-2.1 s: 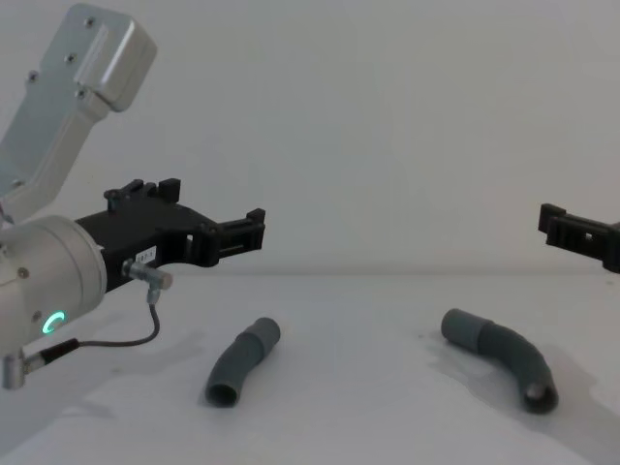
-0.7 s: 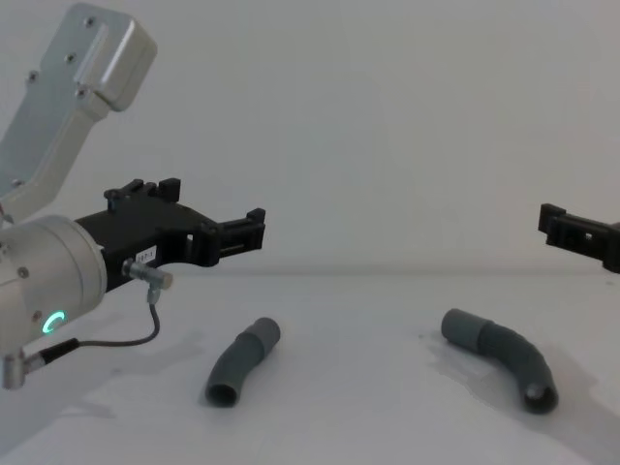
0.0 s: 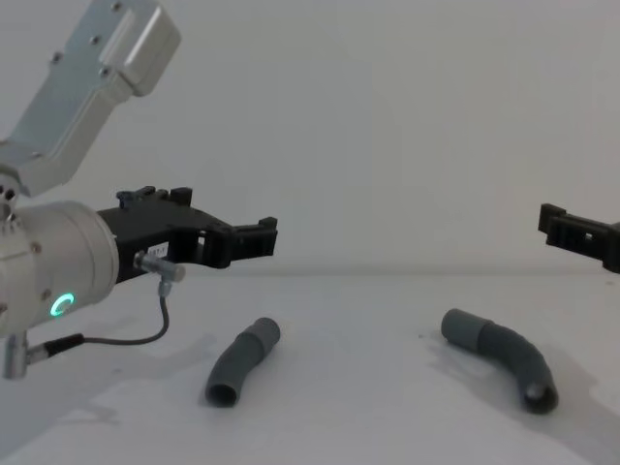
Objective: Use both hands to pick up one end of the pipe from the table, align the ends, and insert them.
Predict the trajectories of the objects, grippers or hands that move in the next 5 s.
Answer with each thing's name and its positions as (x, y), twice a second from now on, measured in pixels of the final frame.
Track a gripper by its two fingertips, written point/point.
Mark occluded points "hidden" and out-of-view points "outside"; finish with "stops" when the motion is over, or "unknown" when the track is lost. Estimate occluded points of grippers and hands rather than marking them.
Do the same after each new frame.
robot's left gripper: (189, 196)/(270, 229) (183, 220)/(263, 253) (178, 260)/(256, 288) (183, 291)/(259, 316) (191, 306)/(267, 332) (199, 317)/(274, 341) (207, 324)/(281, 347) (215, 329)/(286, 351) (234, 336)/(271, 347) (239, 337)/(265, 345) (239, 337)/(266, 346)
robot's right gripper: (543, 210)/outside (543, 210)/outside (543, 210)/outside (543, 211)/outside (543, 211)/outside (543, 210)/outside (543, 210)/outside (543, 210)/outside (543, 210)/outside (541, 212)/outside (485, 232)/(569, 211)

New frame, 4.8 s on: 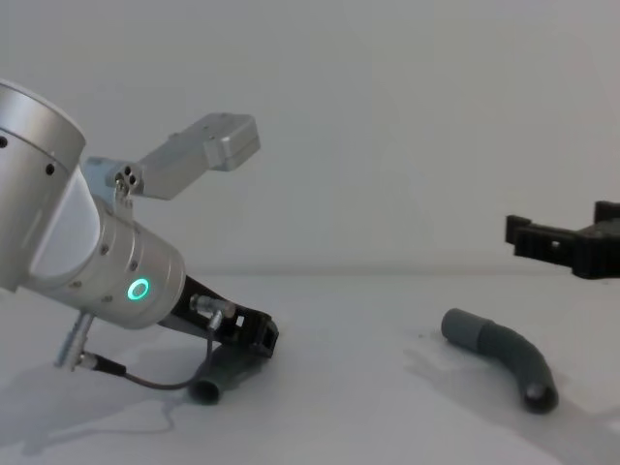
gray hose with white connector: (237, 357) (237, 357) (237, 357) (237, 357) (237, 357) (237, 357) (237, 357) (237, 357) (237, 357) (240, 346) (246, 321)
gray hose with wide socket: (506, 351) (506, 351) (506, 351) (506, 351) (506, 351) (506, 351) (506, 351) (506, 351) (504, 351) (501, 339) (497, 308)
robot's left gripper: (239, 337)/(266, 345) (239, 337)/(266, 346) (239, 337)/(266, 345) (239, 337)/(266, 346) (239, 337)/(266, 345) (239, 337)/(266, 345) (239, 337)/(266, 345) (239, 337)/(266, 345) (239, 337)/(266, 346) (239, 338)/(266, 346) (248, 318)/(274, 327)
robot's right gripper: (510, 223)/(595, 204) (465, 247)/(549, 226) (463, 277)/(547, 259) (462, 310)/(541, 285) (463, 339)/(536, 309) (458, 353)/(529, 323) (457, 360)/(527, 333) (457, 360)/(525, 337) (472, 355)/(508, 344) (484, 351)/(498, 347) (479, 319)/(493, 315)

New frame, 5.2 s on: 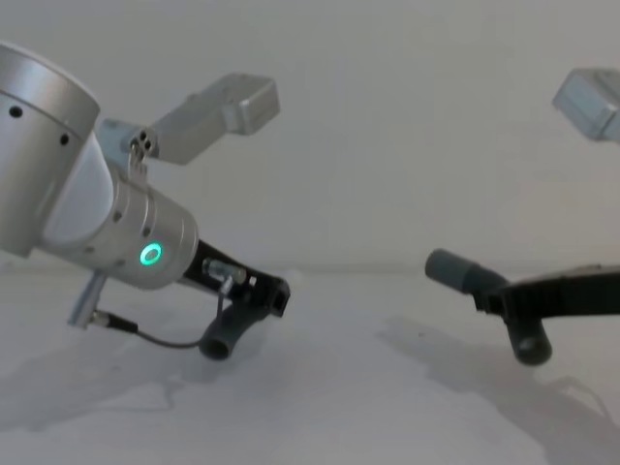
gray hose with white connector: (248, 311) (257, 266) (248, 248) (244, 231) (247, 223) (248, 231) (252, 235) (265, 232) (279, 231) (289, 232) (298, 233)
gray hose with wide socket: (496, 295) (491, 239) (492, 221) (511, 228) (537, 242) (556, 246) (562, 245) (557, 247) (551, 252) (547, 257) (544, 262)
robot's left gripper: (252, 295)/(277, 305) (268, 248)/(291, 262) (268, 230)/(285, 250) (268, 215)/(279, 239) (281, 204)/(286, 230) (283, 219)/(285, 246) (284, 224)/(285, 252) (304, 220)/(305, 247) (313, 219)/(313, 246) (325, 219)/(325, 246) (334, 221)/(334, 248)
robot's right gripper: (477, 294)/(490, 290) (469, 235)/(482, 229) (469, 218)/(479, 209) (482, 227)/(487, 215) (519, 254)/(518, 240) (544, 257)/(541, 243) (552, 257)/(549, 243) (543, 257)/(542, 243) (538, 269)/(538, 256) (537, 280)/(536, 267) (536, 275)/(534, 262)

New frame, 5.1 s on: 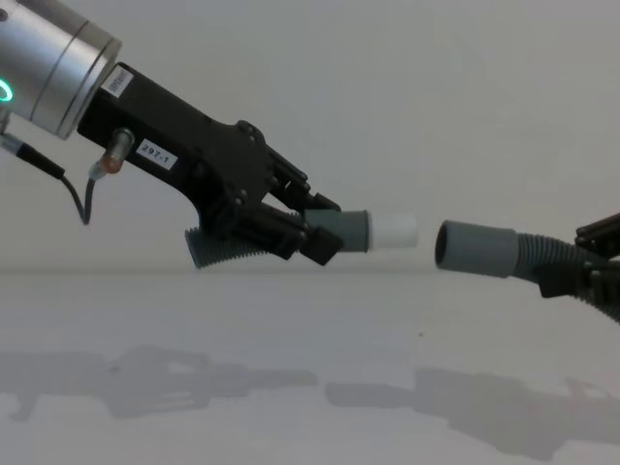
gray hose with white connector: (300, 233) (302, 235) (303, 237) (304, 240) (307, 245) (310, 252) (316, 260) (319, 267) (309, 276) (294, 297) (288, 302)
gray hose with wide socket: (543, 263) (539, 265) (529, 272) (522, 270) (520, 267) (519, 264) (517, 262) (516, 261) (515, 263) (517, 267) (518, 286)
robot's left gripper: (335, 222)/(335, 249) (337, 226)/(337, 253) (338, 227)/(337, 253) (338, 231)/(337, 257) (338, 234)/(338, 260) (344, 241)/(343, 268) (352, 247)/(350, 273) (352, 248)/(350, 275) (339, 260)/(337, 287) (325, 285)/(320, 313) (320, 293)/(314, 321)
robot's right gripper: (535, 274)/(533, 261) (529, 276)/(527, 263) (517, 283)/(516, 270) (510, 281)/(509, 268) (504, 272)/(504, 261) (500, 267)/(500, 256) (492, 263)/(493, 253) (490, 267)/(490, 256) (494, 270)/(494, 258) (497, 270)/(496, 257) (497, 291)/(495, 275)

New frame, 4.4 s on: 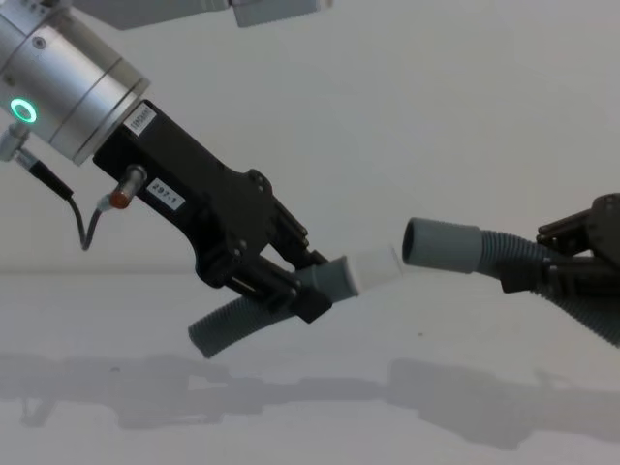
gray hose with white connector: (295, 296) (289, 301) (283, 306) (282, 308) (282, 308) (288, 311) (293, 314) (296, 316) (299, 319) stops
gray hose with wide socket: (516, 263) (517, 282) (517, 299) (514, 299) (514, 295) (514, 293) (514, 293) (511, 294) (507, 293) stops
robot's left gripper: (327, 280)/(323, 308) (321, 292)/(315, 320) (316, 294)/(309, 322) (316, 299)/(308, 326) (315, 299)/(308, 326) (321, 301)/(315, 328) (325, 306)/(319, 333) (327, 306)/(321, 334) (333, 307)/(326, 334) (332, 314)/(325, 341) (328, 314)/(321, 340)
robot's right gripper: (497, 270)/(496, 257) (497, 285)/(495, 270) (497, 311)/(495, 293) (493, 310)/(490, 291) (493, 307)/(491, 288) (493, 304)/(491, 286) (492, 304)/(491, 286) (490, 309)/(488, 291) (485, 308)/(483, 289) stops

